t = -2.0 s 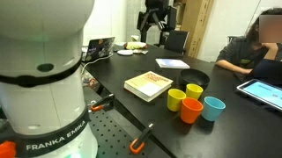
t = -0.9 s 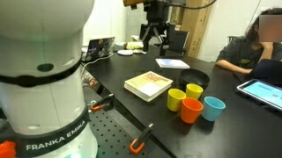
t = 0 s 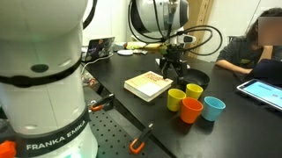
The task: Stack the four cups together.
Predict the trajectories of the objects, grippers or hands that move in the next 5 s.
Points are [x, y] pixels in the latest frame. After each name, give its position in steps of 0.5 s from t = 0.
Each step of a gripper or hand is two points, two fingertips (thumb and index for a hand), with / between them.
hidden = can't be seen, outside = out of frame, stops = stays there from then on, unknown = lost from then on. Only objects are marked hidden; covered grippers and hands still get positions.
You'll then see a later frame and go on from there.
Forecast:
yellow cup: [176, 100] [176, 100] [176, 100] [177, 100] [182, 96] [195, 86] [207, 75] [219, 80] [225, 86] [218, 92] [214, 97]
gripper: [179, 84]/[165, 79] [179, 95]/[169, 88] [177, 95]/[171, 90] [176, 95]/[176, 95] [174, 90]/[173, 90] [180, 76]/[180, 76] [201, 70]/[200, 70] [214, 72]/[213, 72] [219, 81]/[218, 80] [211, 88]/[210, 87] [210, 90]/[206, 88]

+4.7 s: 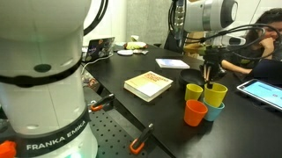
yellow cup: [215, 95] [213, 99] [212, 104] stops
orange cup: [195, 113] [195, 113] [195, 113] [195, 113] [195, 113] [195, 113] [194, 112] [198, 110] [204, 91] [210, 79] [215, 84]
gripper: [209, 88]/[209, 88] [212, 90]/[205, 86] [215, 87]/[201, 81] [206, 96]/[192, 88] [198, 105]/[186, 95] [193, 109]/[185, 101] [189, 106]/[187, 104] [192, 104]/[192, 103] [200, 83]/[199, 83] [205, 70]/[205, 70] [211, 77]/[210, 76]

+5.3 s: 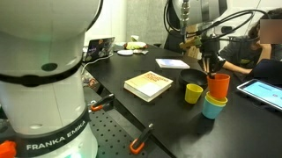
orange cup: [218, 86] [217, 96] [216, 99] stops
yellow cup: [193, 93] [193, 93] [193, 93] [193, 93] [193, 93] [193, 93] [193, 93] [193, 93] [194, 92] [195, 90] [203, 77]
gripper: [212, 80]/[211, 80] [216, 85]/[212, 84] [213, 82]/[201, 79] [195, 82]/[182, 77] [188, 85]/[175, 79] [188, 87]/[174, 81] [190, 86]/[176, 80] [189, 88]/[180, 85] [189, 88]/[188, 88] [191, 87]/[190, 87] [195, 72]/[194, 71]

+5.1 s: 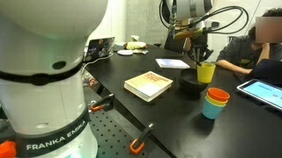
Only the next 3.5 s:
yellow cup: [205, 73] [226, 72] [236, 73] [237, 78] [227, 82] [218, 84] [217, 85] [219, 95]
human hand on the right: [265, 44]/[262, 43] [265, 44]/[262, 43] [265, 44]/[261, 42] [264, 40]/[260, 38] [263, 41]/[259, 38] [264, 43]/[261, 41] [265, 44]/[262, 42] [265, 46]/[268, 43]
gripper: [199, 69]/[199, 69] [219, 68]/[218, 68] [229, 68]/[228, 68] [230, 74]/[229, 74] [220, 77]/[219, 77] [212, 79]/[211, 78] [210, 78]/[209, 78] [217, 80]/[208, 78]

